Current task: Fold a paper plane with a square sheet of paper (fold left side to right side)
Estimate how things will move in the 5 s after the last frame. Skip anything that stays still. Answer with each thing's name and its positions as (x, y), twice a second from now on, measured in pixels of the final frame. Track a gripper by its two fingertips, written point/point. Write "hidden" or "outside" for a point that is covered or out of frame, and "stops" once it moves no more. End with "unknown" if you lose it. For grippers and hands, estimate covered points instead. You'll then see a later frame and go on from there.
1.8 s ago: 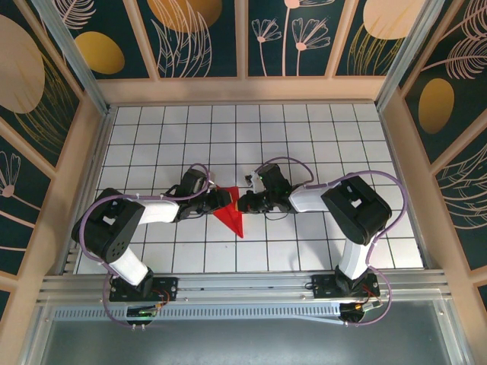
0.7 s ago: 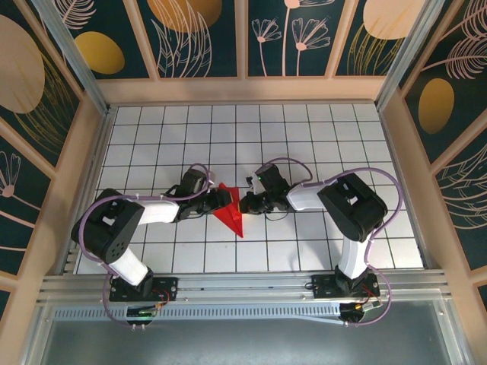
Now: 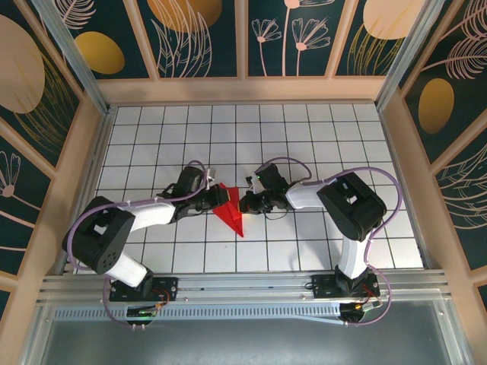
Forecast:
robot's right gripper: (239, 210)/(239, 210) (239, 210)/(239, 211) (239, 210)/(239, 210) (239, 210)/(239, 210) (238, 200)/(242, 200) (239, 218)/(239, 218) (235, 224)/(235, 224) (235, 227)/(235, 227) (237, 230)/(237, 230) stops

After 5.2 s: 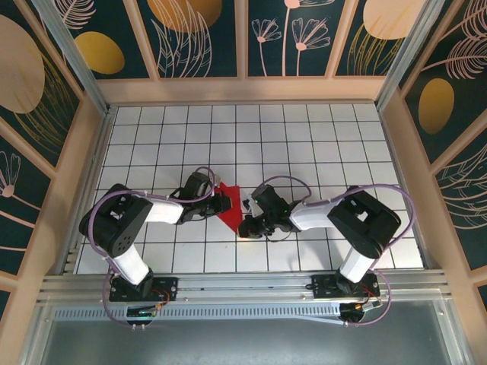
red folded paper: (229, 207) (229, 206) (229, 206) (229, 206) (230, 206) (231, 203) (231, 200) (230, 197) (230, 197) (230, 202) (230, 203)
robot's left gripper: (230, 205)/(230, 205) (230, 204)/(230, 204) (230, 204)/(230, 204) (230, 204)/(230, 204) (230, 204)/(230, 204) (232, 200)/(232, 200) (232, 196)/(232, 196) (230, 190)/(231, 190) (222, 179)/(222, 179) (209, 165)/(209, 165) (228, 188)/(228, 188)
robot's right gripper: (239, 235)/(239, 235) (243, 227)/(243, 227) (235, 219)/(235, 219) (234, 218)/(234, 218) (237, 223)/(237, 223) (237, 221)/(237, 221) (238, 218)/(238, 218) (237, 216)/(238, 216) (237, 216)/(238, 216) (240, 222)/(240, 222) (241, 223)/(241, 223)

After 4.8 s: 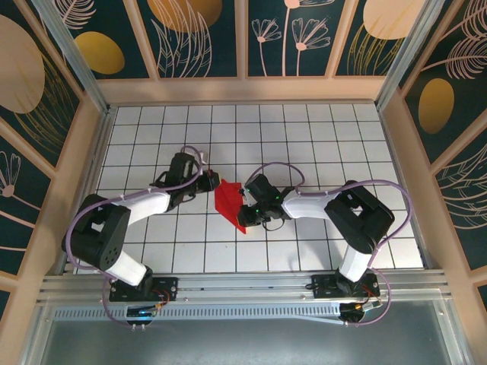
robot's left gripper: (219, 178)/(219, 178) (229, 193)/(229, 193) (228, 191)/(228, 191) stops
robot's right gripper: (241, 223)/(241, 223) (241, 223)/(241, 223) (238, 220)/(238, 220) (232, 209)/(232, 209) (228, 208)/(228, 208) (229, 210)/(229, 210) (230, 217)/(231, 217) (234, 222)/(234, 222) (232, 219)/(232, 219) (238, 227)/(239, 227) (242, 232)/(242, 232)

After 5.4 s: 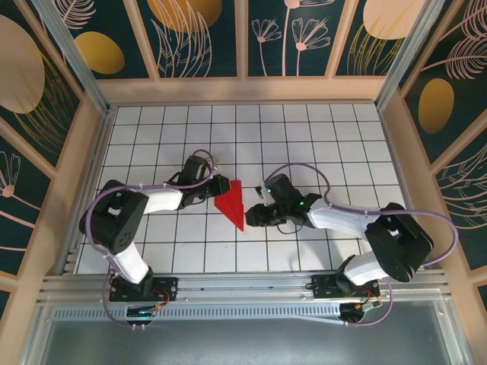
red folded paper: (231, 201) (231, 200) (232, 199) (245, 179) (259, 156) (249, 161) (244, 162) (246, 160) stops
robot's left gripper: (226, 185)/(229, 185) (205, 175)/(214, 174) (188, 181)/(198, 179) (200, 174)/(211, 173) (222, 158)/(227, 162) (239, 158)/(242, 163) (243, 160)/(245, 162) (243, 160)/(244, 160) (242, 157)/(242, 157) stops
robot's right gripper: (247, 221)/(254, 221) (240, 208)/(250, 206) (235, 202)/(239, 201) (247, 180)/(247, 180) (268, 164)/(268, 164) (261, 170)/(261, 170) (257, 170)/(257, 170) (257, 169)/(257, 169) (266, 172)/(275, 161) (253, 182)/(260, 174) (253, 168)/(253, 167)

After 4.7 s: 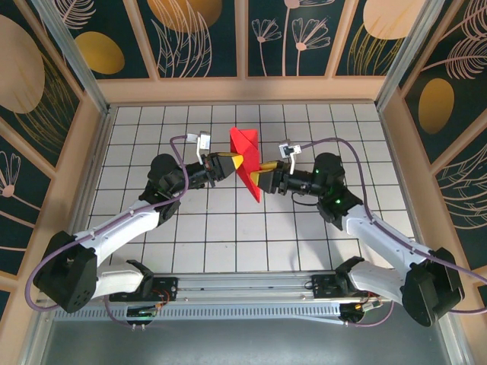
red folded paper: (246, 159) (246, 158) (253, 156) (259, 167) (265, 180) (267, 185) (267, 185) (267, 185) (267, 185) (257, 187) (254, 190)
robot's left gripper: (242, 157)/(242, 157) (232, 154)/(237, 157) (179, 157)/(195, 157) (144, 170)/(163, 163) (146, 171)/(166, 164) (169, 170)/(189, 165) (220, 175)/(232, 172) (247, 177)/(258, 175) (256, 177)/(262, 175) (255, 178)/(255, 178) (246, 180)/(246, 180)
robot's right gripper: (251, 175)/(256, 170) (254, 166)/(254, 166) (252, 161)/(252, 161) (268, 177)/(268, 177) (258, 187)/(266, 183) (260, 171)/(287, 168) (289, 170)/(313, 179) (296, 168)/(316, 179) (299, 169)/(319, 181) (299, 172)/(314, 182) (265, 191)/(274, 190)

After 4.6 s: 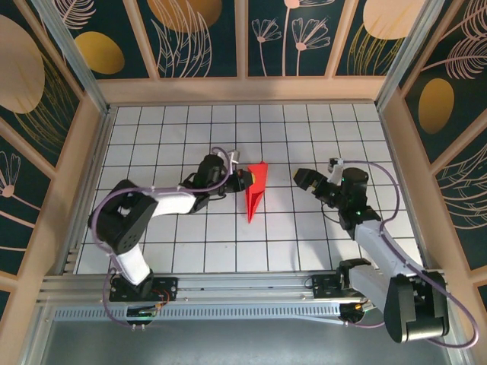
red folded paper: (256, 188) (253, 191) (251, 194) (249, 197) (249, 199) (250, 201) stops
robot's left gripper: (254, 178)/(254, 178) (246, 181)/(246, 181) (245, 184)/(245, 184) (242, 186)/(242, 186) (232, 193)/(238, 194) (224, 187)/(233, 191) (242, 210)/(253, 218) (244, 214)/(255, 224) (243, 215)/(254, 225) (240, 214)/(247, 220) (242, 218)/(243, 218)
robot's right gripper: (295, 173)/(309, 182) (263, 192)/(271, 190) (258, 190)/(262, 188) (258, 184)/(261, 183) (262, 185)/(262, 185) (264, 180)/(264, 180) (266, 187)/(266, 187) stops

